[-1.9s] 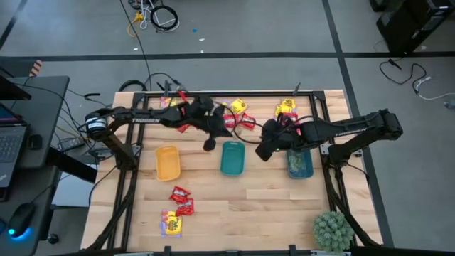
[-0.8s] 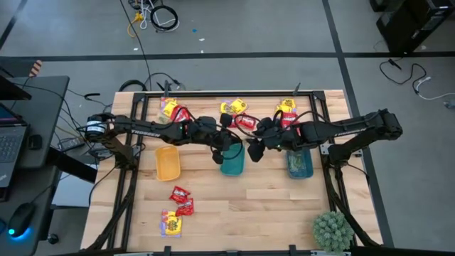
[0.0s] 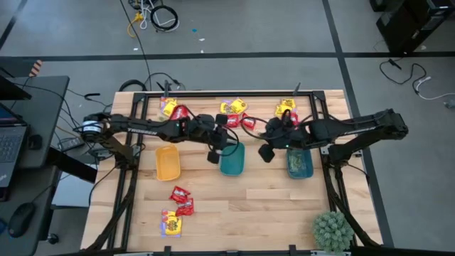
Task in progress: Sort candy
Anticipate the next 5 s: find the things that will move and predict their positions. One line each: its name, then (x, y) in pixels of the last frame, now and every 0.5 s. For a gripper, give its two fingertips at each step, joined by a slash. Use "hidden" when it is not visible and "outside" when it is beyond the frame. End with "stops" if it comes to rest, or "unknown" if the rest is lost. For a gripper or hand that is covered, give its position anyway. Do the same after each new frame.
clear-wrapped greenish candy: (257, 136) hidden hidden hidden (297, 160) stops
robot's left gripper: (236, 140)/(236, 143) (230, 138)/(230, 140) (222, 131)/(222, 133) (218, 127)/(218, 127) (210, 124)/(210, 125) stops
robot's right gripper: (262, 137)/(262, 137) (298, 161)/(298, 161) (304, 165)/(305, 165) (282, 152)/(288, 147) (239, 124)/(241, 122) (226, 114)/(231, 111) (228, 111)/(233, 108) (229, 112)/(234, 110) stops

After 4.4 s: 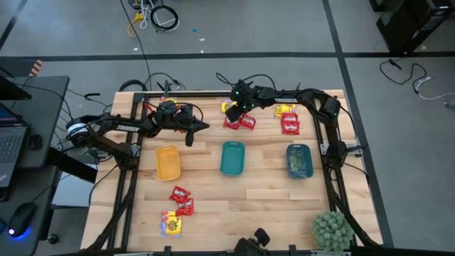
robot's left gripper: (210, 126)/(210, 126) (209, 126)/(209, 126) (209, 125)/(209, 125) (209, 125)/(209, 125) (210, 124)/(210, 124) (210, 125)/(210, 125) (210, 125)/(210, 125) (200, 122)/(200, 122) (177, 126)/(177, 126) (165, 118)/(170, 123) (161, 116)/(166, 121)
robot's right gripper: (232, 112)/(235, 109) (231, 114)/(234, 112) (233, 111)/(233, 110) (253, 107)/(253, 107) (278, 142)/(278, 142) (302, 162)/(302, 162) (307, 164)/(311, 161) (295, 159)/(296, 158) (260, 152)/(261, 151) (257, 148)/(257, 147) (256, 148)/(257, 147)

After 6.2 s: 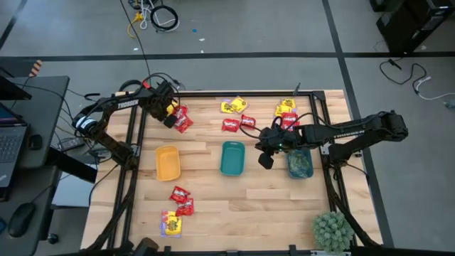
clear-wrapped greenish candy: hidden hidden hidden hidden hidden hidden hidden (195, 120) (209, 120) (212, 122) (211, 127)
red Skittles packet: (183, 124) (183, 124) (183, 124) (183, 124) (186, 125) (189, 126) stops
robot's left gripper: (162, 117)/(162, 117) (162, 113)/(162, 113) (159, 116)/(161, 117) (159, 113)/(164, 118) (162, 117)/(163, 118) (165, 117)/(165, 118) (177, 116)/(177, 116) (193, 117)/(193, 117) (207, 115)/(207, 115) (209, 113)/(209, 114) (204, 120)/(204, 120)
robot's right gripper: (255, 148)/(256, 146) (255, 148)/(256, 146) (254, 147)/(255, 146) (254, 147)/(254, 146) (254, 148)/(254, 146) (254, 148)/(254, 146) (253, 147)/(253, 146) (246, 143)/(247, 141) (241, 133)/(241, 131) (233, 133)/(233, 126) (225, 136)/(225, 129)

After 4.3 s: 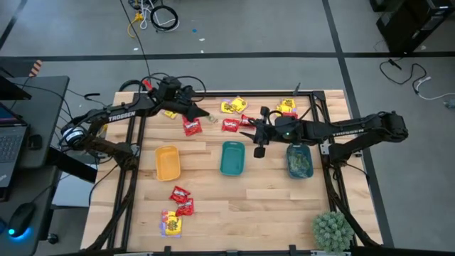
clear-wrapped greenish candy: (213, 119) (211, 127) (210, 127) (210, 127) (210, 127) (210, 127) (217, 124) (229, 126) (233, 128) (237, 128) hidden
robot's left gripper: (209, 114)/(209, 114) (209, 114)/(209, 114) (200, 126)/(201, 128) (203, 126)/(207, 132) (204, 127)/(209, 132) (207, 128)/(208, 129) (213, 122)/(213, 122) (227, 124)/(227, 124) (230, 127)/(230, 127) (228, 126)/(228, 129) (226, 126)/(226, 129)
robot's right gripper: (240, 132)/(241, 126) (225, 135)/(225, 128) (226, 137)/(227, 130) (227, 137)/(227, 130) (227, 137)/(227, 130) (228, 137)/(228, 131) (240, 136)/(241, 130) (235, 133)/(238, 126) (235, 131)/(237, 126) (238, 128)/(238, 128) (268, 140)/(268, 140)

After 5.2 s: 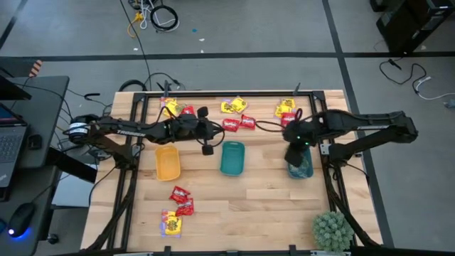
robot's left gripper: (225, 129)/(225, 129) (221, 129)/(221, 129) (213, 127)/(214, 127) (205, 121)/(206, 123) (182, 109)/(182, 109) (180, 107)/(180, 108) (175, 104)/(178, 108) (174, 110)/(177, 114) (175, 106)/(175, 107) (177, 103)/(178, 105) (175, 106)/(177, 110)
robot's right gripper: (289, 151)/(289, 151) (302, 165)/(302, 165) (297, 166)/(298, 166) (291, 157)/(295, 149) (276, 150)/(277, 148) (269, 149)/(270, 146) stops

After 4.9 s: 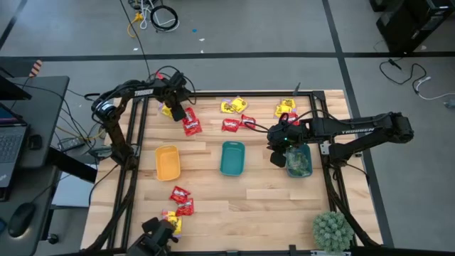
clear-wrapped greenish candy: hidden hidden hidden hidden (223, 127) (222, 131) (221, 135) (221, 138) stops
robot's left gripper: (175, 106)/(178, 110) (177, 101)/(178, 101) (192, 92)/(192, 92) (214, 108)/(214, 108) (224, 134)/(224, 134) (222, 140)/(222, 140) (222, 140)/(222, 140) (223, 138)/(223, 138) (224, 142)/(223, 142) (225, 142)/(225, 142) (227, 132)/(226, 137)
robot's right gripper: (267, 148)/(268, 146) (267, 148)/(267, 146) (255, 141)/(256, 139) (229, 134)/(231, 128) (227, 139)/(228, 128) (225, 141)/(224, 131) (224, 141)/(224, 140) (224, 139)/(224, 138) (224, 142)/(224, 134) (224, 142)/(224, 140) (232, 135)/(232, 135)

